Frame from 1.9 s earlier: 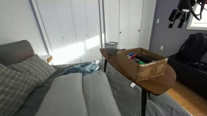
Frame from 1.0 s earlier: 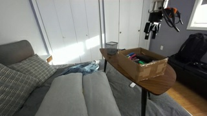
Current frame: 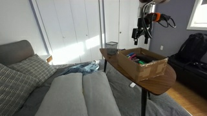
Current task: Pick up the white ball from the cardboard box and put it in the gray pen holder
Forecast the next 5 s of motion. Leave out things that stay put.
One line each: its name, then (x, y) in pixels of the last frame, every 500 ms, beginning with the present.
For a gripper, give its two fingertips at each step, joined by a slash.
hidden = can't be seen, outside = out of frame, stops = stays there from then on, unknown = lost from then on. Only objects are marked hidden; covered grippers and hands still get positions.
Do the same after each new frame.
gripper: (146, 44)/(136, 45) (142, 50)/(133, 51) (140, 52)/(131, 54) (133, 52)/(124, 54) (132, 56)/(124, 57) (130, 57)/(123, 58) (128, 57)/(121, 57) (129, 57)/(121, 56) (151, 50)/(138, 49) (178, 41)/(158, 42) (168, 44)/(150, 44)

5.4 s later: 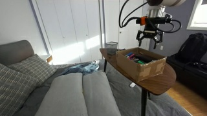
cardboard box: (141, 63) (141, 63) (141, 63) (141, 63) (140, 63) (136, 63) (135, 63) stops
gripper: (154, 49)/(140, 47) (140, 50)/(128, 47) (143, 56)/(131, 53) (137, 57)/(126, 55) (131, 57)/(122, 54) (126, 60)/(116, 56) (126, 55)/(116, 51) (130, 57)/(119, 52) (128, 57)/(118, 51) (127, 58)/(117, 54) (126, 59)/(117, 55)

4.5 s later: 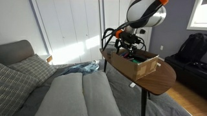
white ball: hidden hidden hidden hidden hidden hidden (125, 53) (129, 44) (126, 41) (122, 39) (117, 37)
cardboard box: (135, 63) (134, 63) (133, 63) (132, 63) (132, 63) stops
gripper: (127, 58)/(117, 54) (125, 60)/(117, 55) (122, 59)/(113, 55) (120, 59)/(112, 55) (117, 62)/(111, 59) (116, 61)/(111, 59) (127, 55)/(121, 54) (132, 43)/(127, 42) (133, 40)/(127, 38) (127, 35)/(122, 33) (120, 38)/(116, 37)

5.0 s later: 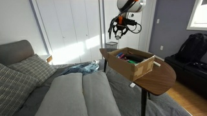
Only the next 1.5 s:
gripper: (120, 38)/(116, 37) (113, 41)/(109, 40) (115, 38)/(107, 38) unknown

